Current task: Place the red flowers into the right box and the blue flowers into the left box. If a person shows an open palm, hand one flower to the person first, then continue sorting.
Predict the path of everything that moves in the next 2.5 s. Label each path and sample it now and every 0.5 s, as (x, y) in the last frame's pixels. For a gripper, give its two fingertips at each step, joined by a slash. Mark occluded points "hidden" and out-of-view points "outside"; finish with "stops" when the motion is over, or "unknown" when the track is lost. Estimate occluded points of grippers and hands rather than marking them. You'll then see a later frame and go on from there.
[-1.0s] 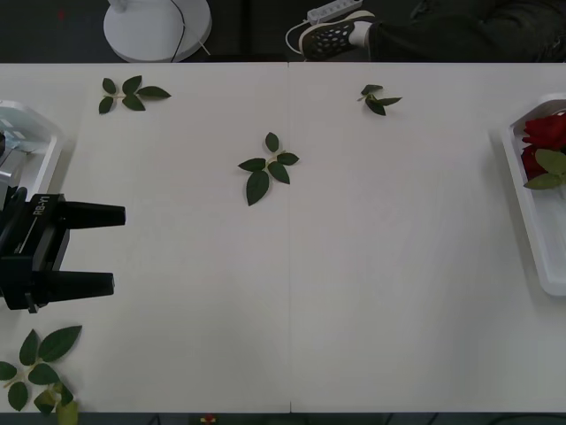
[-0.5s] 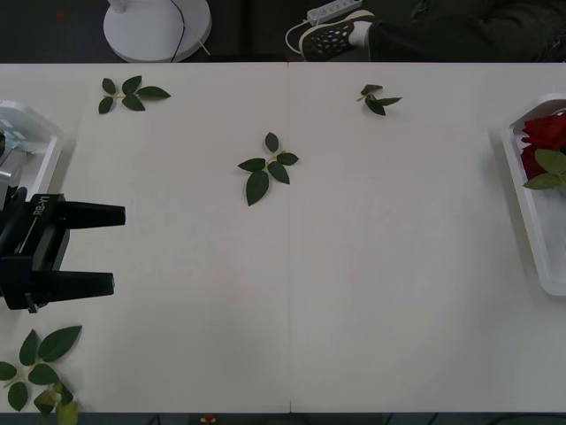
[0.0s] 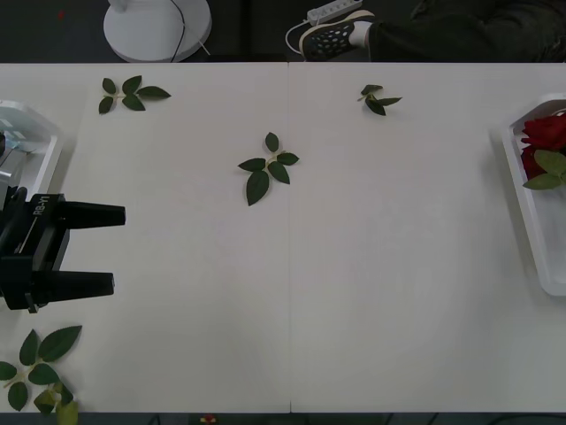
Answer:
right gripper: outside outside outside (481, 113)/(487, 180) (456, 119)/(465, 192) (441, 122)/(452, 199)

